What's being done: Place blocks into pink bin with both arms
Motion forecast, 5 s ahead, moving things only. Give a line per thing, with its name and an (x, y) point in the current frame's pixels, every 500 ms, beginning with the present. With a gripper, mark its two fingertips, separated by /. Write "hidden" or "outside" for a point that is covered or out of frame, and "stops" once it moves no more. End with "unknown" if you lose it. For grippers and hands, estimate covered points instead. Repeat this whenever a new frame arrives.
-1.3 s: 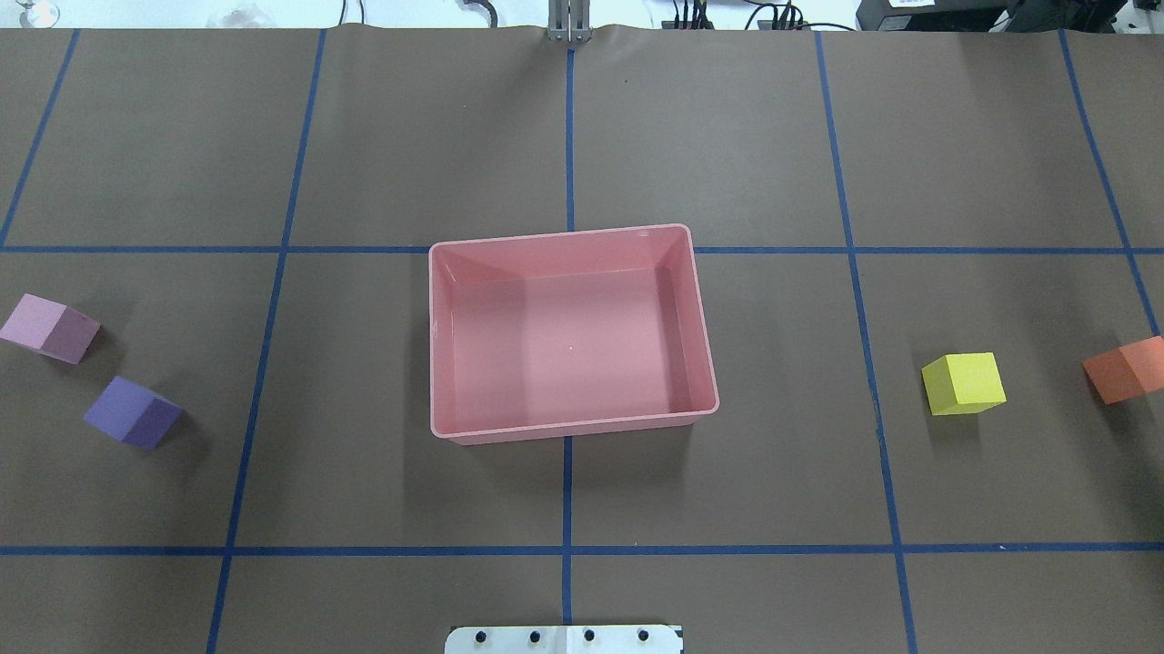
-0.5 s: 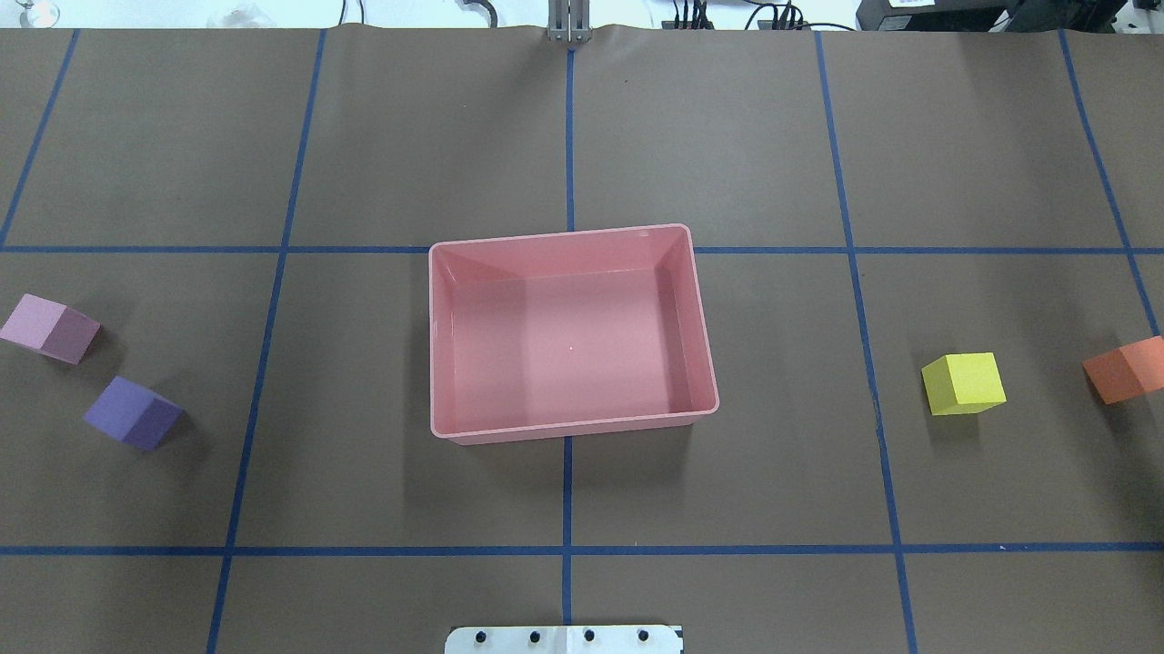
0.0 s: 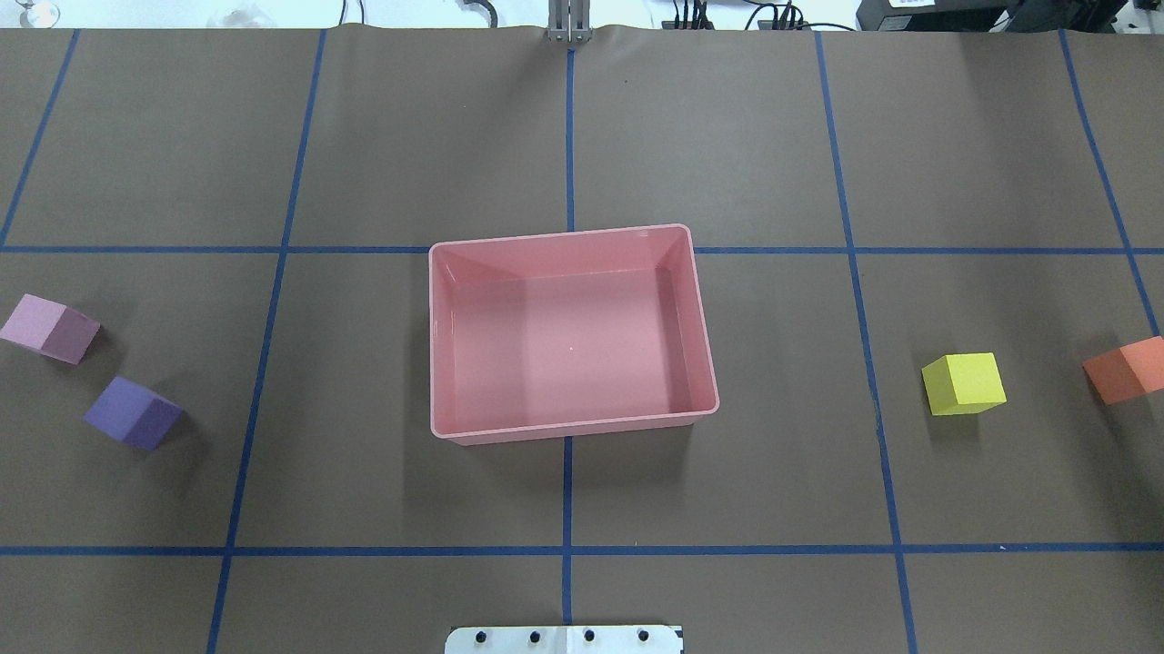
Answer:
pink block: (51, 329) (51, 329) (51, 329) (53, 327) (58, 323) (137, 297) (248, 262) (427, 288) (548, 328) (606, 352) (606, 352)
robot's left gripper: outside outside outside/(22, 304) (9, 310)/(65, 327) (24, 319)/(72, 335) (71, 287)/(106, 299) (210, 249)/(248, 248) (418, 285)/(461, 276) (480, 317)/(546, 306) (290, 276)/(369, 288) (100, 231)/(174, 265)
robot's right gripper: outside outside outside outside outside outside outside (1113, 250)/outside (1024, 261)/(1093, 253) (980, 287)/(1049, 285) (942, 344)/(1011, 345)

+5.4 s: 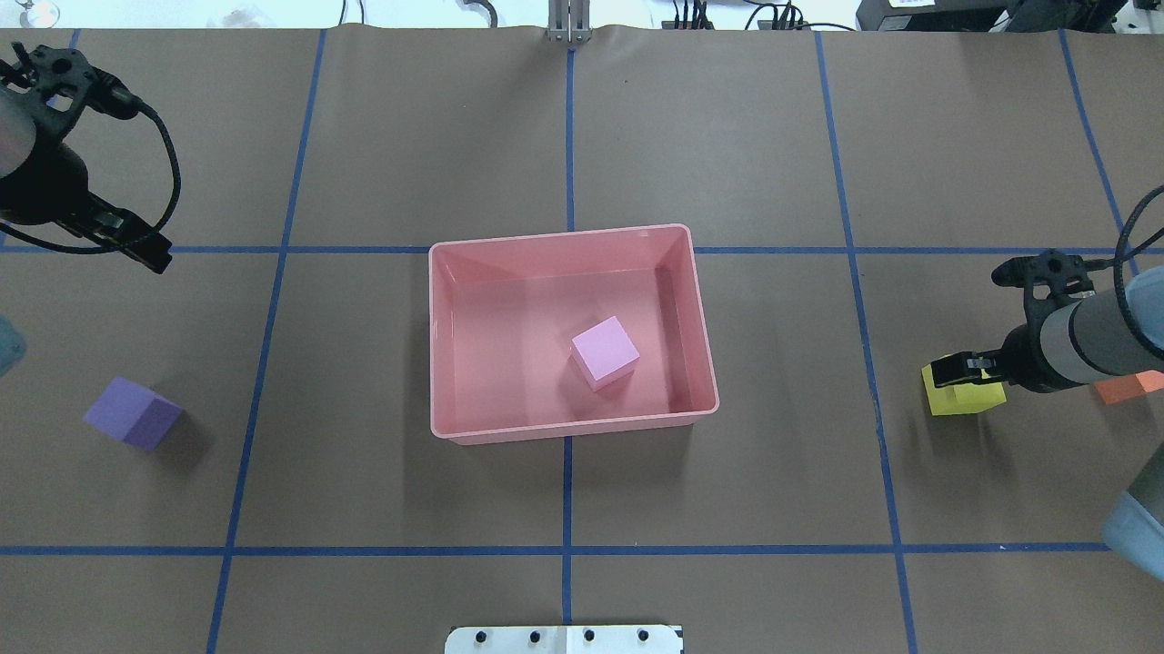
yellow block: (964, 383) (944, 375) (914, 359) (801, 296) (665, 270) (559, 303) (523, 339) (529, 367) stops
robot's left gripper: (87, 229)/(162, 264) (87, 230)/(162, 264) (88, 231)/(163, 265) (91, 234)/(165, 268) (94, 235)/(168, 268) (99, 235)/(173, 267) (109, 233)/(183, 261) (105, 245)/(179, 271) (68, 294)/(136, 322) (90, 337)/(152, 369) (89, 363)/(146, 397)
robot's right gripper: (939, 379)/(1008, 376) (931, 399)/(995, 392) (895, 375)/(939, 371) (777, 303)/(825, 304) (646, 280)/(695, 288) (518, 306)/(567, 321) (490, 318)/(548, 338) (511, 261)/(590, 281) (646, 192)/(729, 202) (807, 193)/(890, 187) (859, 202)/(942, 192)

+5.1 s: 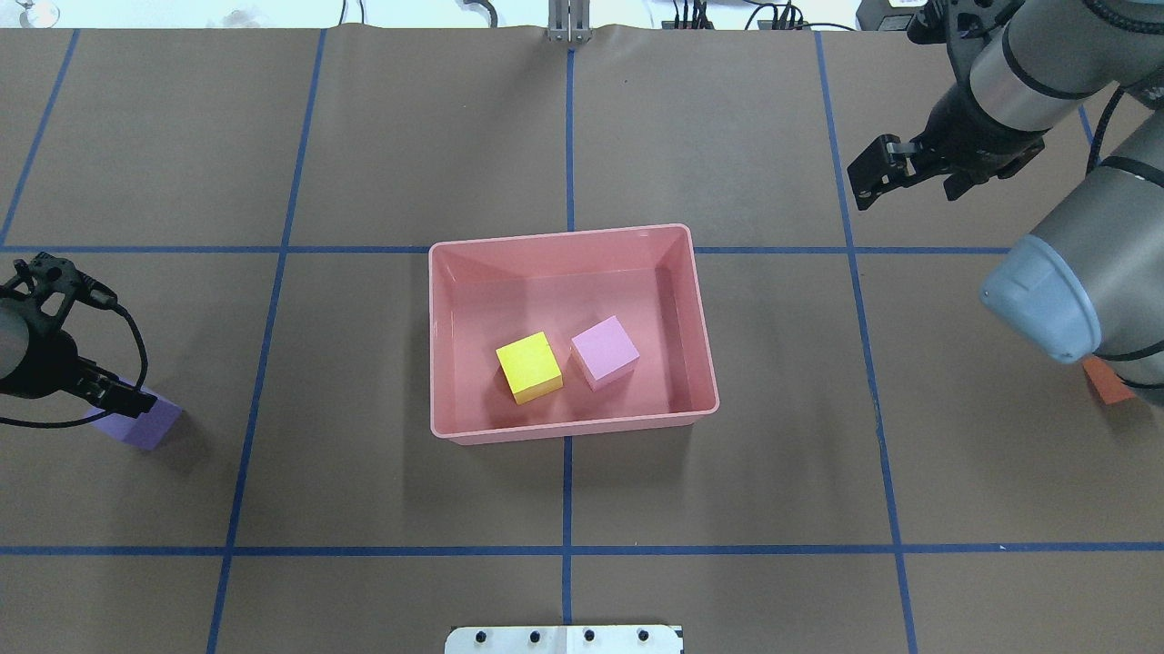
purple block: (133, 412) (138, 414) (142, 416) (168, 410) (256, 374) (397, 305) (441, 286) (472, 288) (503, 293) (531, 298) (531, 298)
robot's left gripper: (91, 368)/(148, 401) (109, 393)/(165, 424) (118, 400)/(171, 428) (147, 410)/(182, 430) (238, 369)/(280, 383) (376, 305)/(427, 307) (422, 276)/(479, 271) (404, 268)/(481, 262) (251, 266)/(327, 277) (78, 239)/(144, 275) (29, 228)/(94, 268)
robot's right gripper: (861, 202)/(944, 193) (863, 204)/(945, 195) (861, 206)/(943, 196) (871, 208)/(952, 197) (952, 219)/(1031, 199) (1064, 244)/(1136, 217) (1107, 270)/outside (1157, 295)/outside outside outside (1157, 339)/outside

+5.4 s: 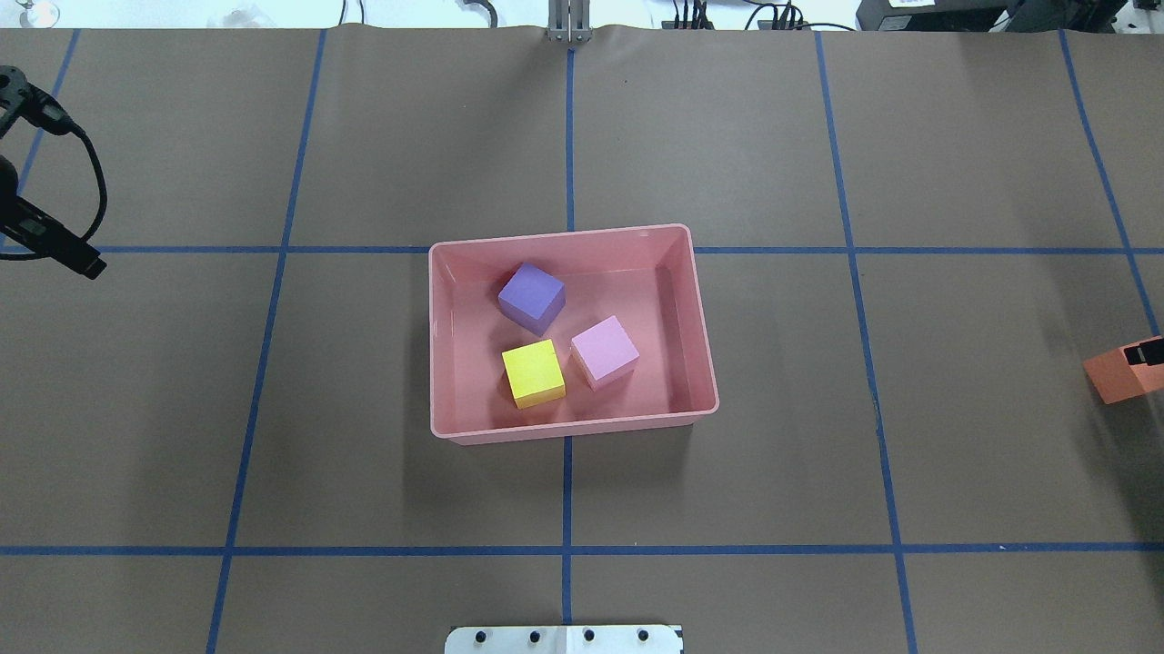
orange block: (1129, 371) (1129, 371) (1126, 369) (1085, 335) (965, 274) (812, 248) (682, 281) (637, 291) stops
robot's left gripper: (31, 231)/(95, 270) (32, 231)/(95, 270) (33, 232)/(97, 271) (34, 232)/(98, 271) (38, 238)/(107, 270) (36, 242)/(112, 264) (35, 243)/(111, 265) (34, 245)/(111, 266) outside/(52, 301) outside outside
robot's right gripper: (1135, 355)/outside (1117, 368)/outside (1112, 380)/(1160, 364) (1068, 345)/(1107, 332) (955, 260)/(998, 255) (780, 237)/(827, 242) (654, 280)/(709, 287) (638, 276)/(712, 285) (727, 214)/(802, 216) (905, 173)/(977, 161) (1087, 174)/(1156, 155)

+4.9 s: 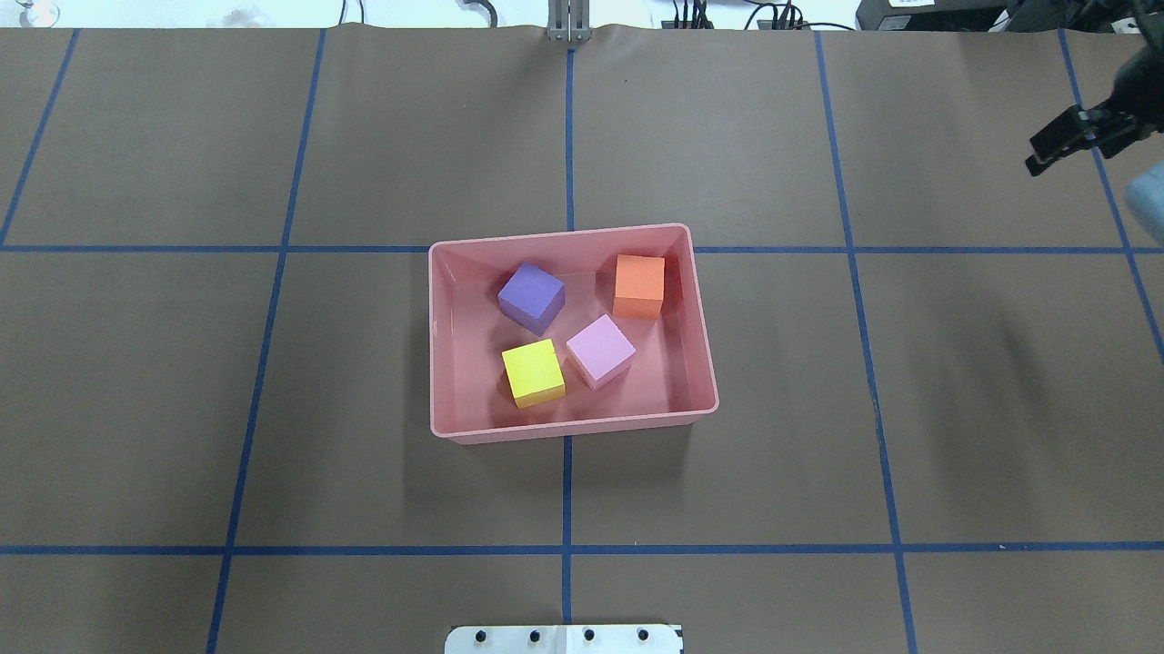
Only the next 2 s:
robot's right gripper: (1029, 169)/(1099, 153) outside outside outside outside

